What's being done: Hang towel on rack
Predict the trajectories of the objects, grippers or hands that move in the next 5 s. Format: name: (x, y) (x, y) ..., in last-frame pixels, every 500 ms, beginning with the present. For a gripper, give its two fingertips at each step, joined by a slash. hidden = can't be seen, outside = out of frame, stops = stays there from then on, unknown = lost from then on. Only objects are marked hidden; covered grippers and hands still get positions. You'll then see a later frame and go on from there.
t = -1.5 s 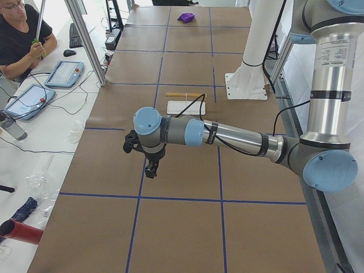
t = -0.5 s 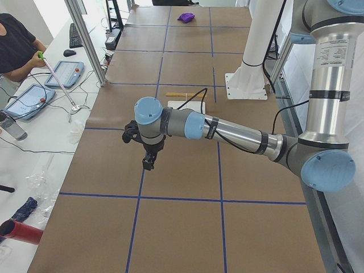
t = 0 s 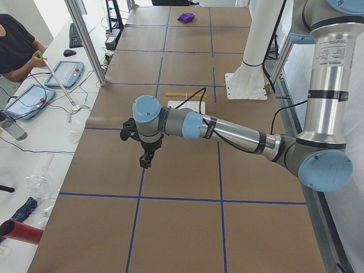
purple towel: (186, 18) (186, 18) (186, 18) (186, 18) (186, 18) (185, 18) (184, 20) (182, 26) (180, 33) (179, 41) (180, 52)
robot's left gripper: (149, 165)/(158, 148) (148, 164)/(158, 147) (149, 160)/(160, 144) (149, 159)/(160, 143) (150, 158)/(160, 142) (150, 156)/(161, 140) (150, 155)/(161, 139) (148, 147)/(154, 130) (145, 114)/(145, 98) (158, 88)/(154, 75) (174, 72)/(168, 61)
robot's right gripper: (192, 7)/(190, 3) (194, 10)/(191, 5) (195, 15)/(191, 10) (193, 20)/(190, 15) (193, 23)/(190, 18) (191, 22)/(190, 21) (188, 16)/(187, 15) (184, 8)/(184, 8) (179, 20)/(179, 20) (182, 37)/(182, 36) (182, 44)/(182, 44)

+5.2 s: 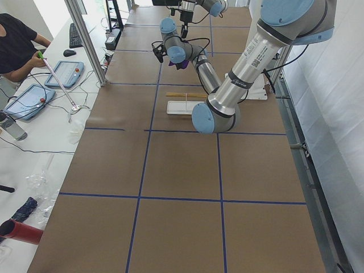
purple towel: (180, 56) (180, 56) (180, 56) (180, 55) (180, 60) (179, 67) (179, 74) (178, 79) (178, 84) (178, 89) (177, 93)
robot's left gripper: (178, 70)/(172, 59) (180, 65)/(173, 57) (177, 63)/(170, 55) (177, 63)/(170, 55) (176, 63)/(174, 60) (175, 62)/(175, 62) (174, 61)/(173, 61) (175, 68)/(175, 67) (173, 76)/(173, 75) (170, 91)/(170, 91) (170, 102)/(169, 101)
robot's right gripper: (182, 46)/(182, 46) (183, 46)/(183, 45) (184, 45)/(183, 45) (184, 44)/(184, 44) (183, 42)/(183, 42) (184, 41)/(183, 41) (184, 41)/(182, 40) (187, 36)/(185, 33) (187, 33)/(186, 30) stops

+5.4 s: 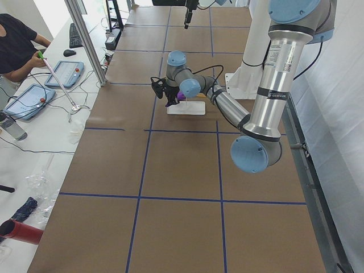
robot's left gripper: (170, 106)/(170, 105) (169, 112)/(167, 109) (168, 115)/(165, 109) (150, 126)/(151, 116) (139, 144)/(146, 133) (144, 167)/(154, 151) (157, 178)/(166, 160) (160, 181)/(168, 163) (162, 179)/(169, 161) (167, 187)/(172, 168) (165, 190)/(170, 170)
robot's right gripper: (186, 31)/(186, 27) (186, 31)/(186, 27) (185, 29)/(185, 25) (184, 23)/(183, 18) (179, 12)/(178, 7) (183, 5)/outside (184, 2)/outside (184, 3)/outside (183, 5)/(182, 0) (184, 7)/(183, 3) (184, 8)/(183, 3)

